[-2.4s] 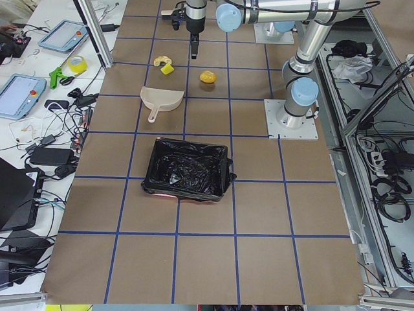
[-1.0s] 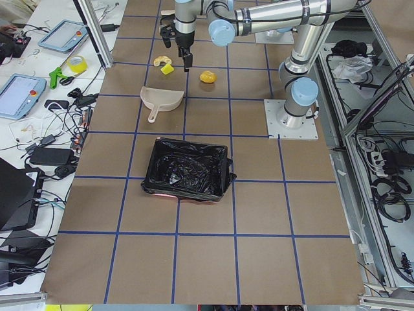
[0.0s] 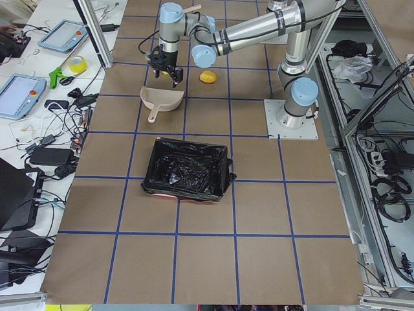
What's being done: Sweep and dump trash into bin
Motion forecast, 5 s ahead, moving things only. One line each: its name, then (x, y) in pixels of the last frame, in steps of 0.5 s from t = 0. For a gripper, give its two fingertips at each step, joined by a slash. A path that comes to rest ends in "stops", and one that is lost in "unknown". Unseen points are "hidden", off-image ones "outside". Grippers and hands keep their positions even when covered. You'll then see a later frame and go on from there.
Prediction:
beige hand brush: (177, 13) (177, 13) (177, 13) (177, 13) (177, 13) (176, 13) (176, 13) (176, 18) (177, 23) (178, 32) (181, 43)
robot's left gripper: (174, 87)/(158, 78) (166, 97)/(150, 90) (159, 107)/(143, 100) (157, 114)/(141, 108) (159, 115)/(142, 110) (158, 115)/(143, 111) (156, 116)/(145, 113) (154, 115)/(147, 114) (154, 115)/(147, 114) (155, 111)/(149, 109) (155, 111)/(149, 109)
robot's right gripper: outside (198, 6)/outside (198, 11)/(195, 3) (198, 14)/(195, 6) (197, 13)/(195, 7) (196, 13)/(195, 10) (194, 11)/(194, 9) (194, 12)/(194, 9) (196, 23)/(196, 20) (200, 34)/(201, 31) (206, 47)/(207, 44)

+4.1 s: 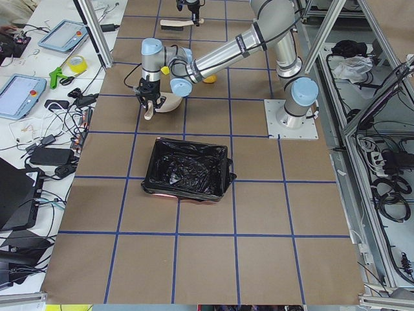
beige hand brush: (177, 24) (179, 35) (181, 46) (181, 59) (178, 72) (175, 86) (174, 90) (162, 78) (150, 65) (138, 67) (139, 72)
yellow-green sponge: (167, 69) (167, 69) (167, 69) hidden hidden hidden (155, 100) stops
robot's right gripper: (197, 27)/(198, 23) (202, 38)/(203, 35) (205, 50)/(207, 47) (199, 60)/(200, 58) (194, 75)/(195, 72) (192, 91)/(193, 88) (194, 97)/(195, 94) (192, 81)/(192, 78) (178, 65)/(178, 62) (165, 66)/(165, 63) (166, 73)/(166, 70)

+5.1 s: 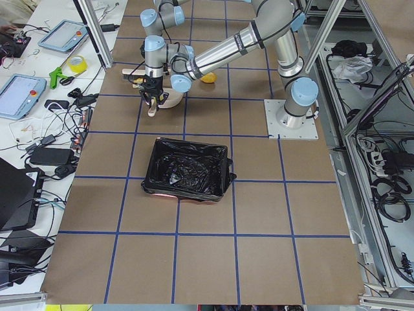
beige dustpan: (161, 98) (161, 98) (162, 98) (162, 98) (162, 98) (162, 98) (162, 97) (162, 97) (166, 97) (174, 97) (185, 98)
beige hand brush: (139, 74) (150, 75) (160, 77) (168, 81) (174, 86) (177, 88) (179, 80) (180, 69) (190, 60) (208, 51) (222, 50)
croissant piece: (140, 82) (142, 85) (143, 86) (144, 87) (146, 89) (148, 89) hidden hidden hidden hidden hidden
yellow-green sponge: (155, 100) (155, 99) (155, 99) (155, 99) (155, 99) (155, 99) (155, 99) (155, 98) (160, 98) (169, 99) (180, 101)
robot's left gripper: (157, 110)/(151, 109) (157, 110)/(151, 109) (157, 110)/(151, 109) (157, 110)/(150, 108) (157, 110)/(150, 108) (157, 110)/(150, 108) (157, 110)/(150, 108) (157, 109)/(150, 108) (159, 106)/(153, 105) (170, 108)/(164, 107) (184, 113)/(177, 113)
robot's right gripper: (167, 75)/(167, 72) (177, 77)/(176, 74) (186, 74)/(185, 71) (191, 79)/(191, 76) (197, 85)/(197, 82) (200, 89)/(200, 86) (201, 86)/(201, 83) (204, 68)/(204, 65) (216, 53)/(216, 50) (233, 47)/(233, 44) (242, 51)/(243, 47)

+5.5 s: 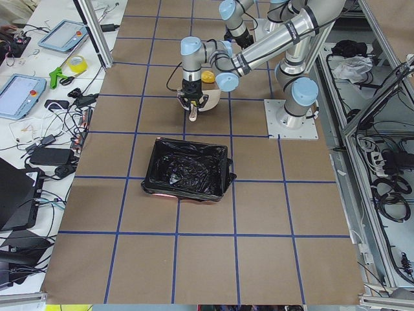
beige hand brush: (234, 56) (230, 60) (227, 64) (224, 68) (223, 70) (221, 77) (218, 84) (216, 92) (211, 80) (206, 63) (199, 47)
yellow-brown potato: (208, 77) (208, 77) (208, 77) (208, 77) (208, 77) (205, 84) (203, 91) (200, 99) (198, 98) (196, 95) (193, 92)
robot's left gripper: (197, 114)/(191, 114) (200, 114)/(193, 113) (198, 114)/(192, 113) (194, 115)/(188, 113) (195, 116)/(189, 115) (196, 117)/(190, 116) (195, 117)/(189, 116) (195, 117)/(189, 115) (195, 117)/(189, 115) (194, 116)/(188, 115) (190, 109)/(184, 107)
robot's right gripper: (252, 60)/(254, 57) (250, 69)/(251, 65) (247, 75)/(248, 72) (247, 77)/(248, 73) (247, 77)/(248, 74) (245, 80)/(246, 76) (240, 89)/(241, 85) (236, 98)/(237, 94) (238, 92)/(239, 88) (233, 77)/(234, 74) (221, 53)/(221, 50)

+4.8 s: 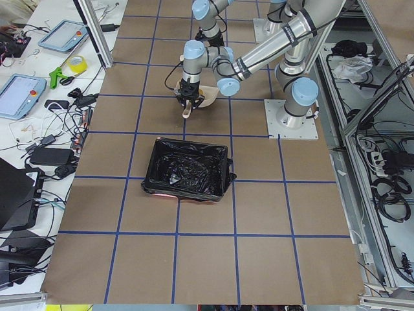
beige dustpan: (197, 97) (191, 93) (184, 90) (184, 98) (192, 116) (195, 134) (191, 149) (187, 163) (182, 173) (175, 169) (168, 165)
beige hand brush: (202, 52) (192, 36) (182, 20) (176, 12) (176, 11) (176, 10) (176, 11) stops
croissant piece: hidden hidden hidden hidden hidden hidden hidden hidden (179, 158) (186, 158) (192, 158)
yellow-brown potato: (195, 93) (189, 90) (183, 88) (184, 96) (191, 115) (194, 133) (190, 146) (186, 160) (185, 169) (197, 168) (208, 166)
robot's left gripper: (191, 112)/(185, 110) (185, 104)/(179, 102) (177, 104)/(170, 103) (175, 118)/(168, 116) (180, 141)/(173, 138) (181, 162)/(174, 158) (171, 176)/(164, 171) (163, 186)/(156, 181) (154, 189)/(147, 183) (142, 169)/(137, 162) (136, 160)/(132, 154)
robot's right gripper: (225, 61)/(225, 58) (214, 35)/(214, 32) (203, 17)/(203, 14) (194, 9)/(194, 6) (195, 8)/(195, 5) (195, 8)/(195, 6) (197, 11)/(197, 8) (198, 12)/(197, 9) (194, 13)/(194, 5) (191, 6)/outside outside

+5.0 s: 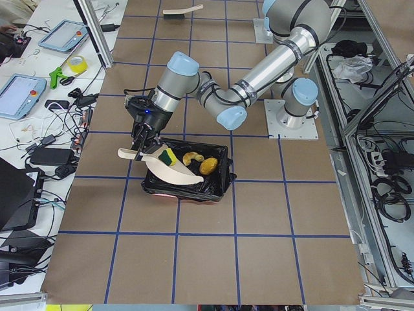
beige dustpan: (168, 165) (166, 169) (164, 167) (160, 162) (157, 156) (159, 143) (164, 126) (168, 110) (172, 94) (173, 86) (168, 90)
yellow-green sponge: (168, 157) (168, 160) (171, 165) (174, 173) (177, 180) (178, 183) stops
robot's left gripper: (136, 160)/(132, 154) (135, 160)/(131, 154) (129, 154)/(125, 148) (124, 145)/(120, 140) (121, 134)/(118, 130) (127, 127)/(123, 122) (135, 106)/(131, 102) (147, 99)/(142, 95) (157, 94)/(151, 90) (159, 97)/(152, 94) (159, 103)/(152, 101)

